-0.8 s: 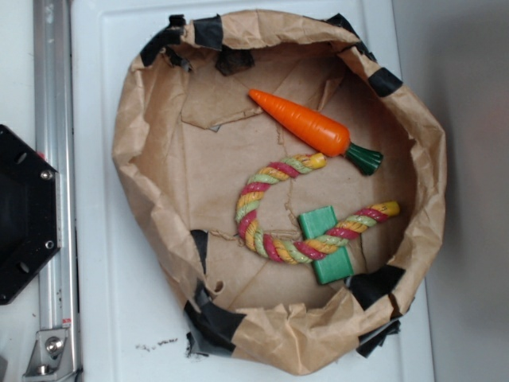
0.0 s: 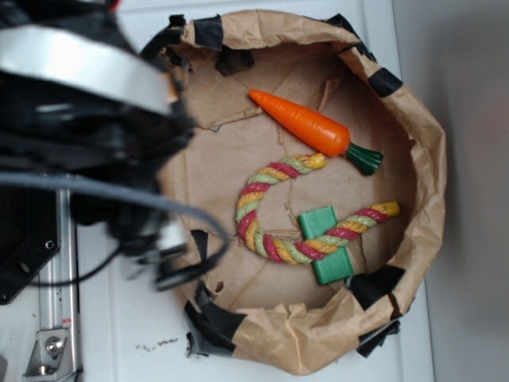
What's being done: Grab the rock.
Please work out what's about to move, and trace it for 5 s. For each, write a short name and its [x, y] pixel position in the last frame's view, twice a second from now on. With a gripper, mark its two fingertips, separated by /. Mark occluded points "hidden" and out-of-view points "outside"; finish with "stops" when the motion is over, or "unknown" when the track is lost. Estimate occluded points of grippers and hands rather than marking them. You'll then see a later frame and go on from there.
robot's right gripper: [132, 104]/[172, 200] [235, 93]/[312, 138] [223, 92]/[298, 116] [201, 66]/[274, 80] [183, 64]/[256, 69] [211, 55]/[279, 49] [219, 52]/[264, 48] [208, 57]/[254, 54] [195, 60]/[258, 55] [195, 52]/[260, 47] [192, 32]/[257, 21]

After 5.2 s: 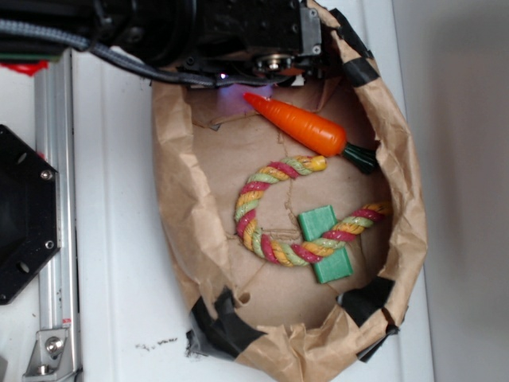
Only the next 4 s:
brown paper bag with black tape: [288, 181] [288, 181] [288, 181] [287, 182] [286, 182] [286, 184] [282, 190] stops
robot's right gripper: [192, 28]/[256, 17] [191, 28]/[257, 18] [191, 20]/[255, 7] [181, 18]/[244, 3] [182, 15]/[237, 3] [186, 17]/[230, 9] [201, 69]/[251, 90] [233, 102]/[266, 156] [281, 143]/[288, 205]

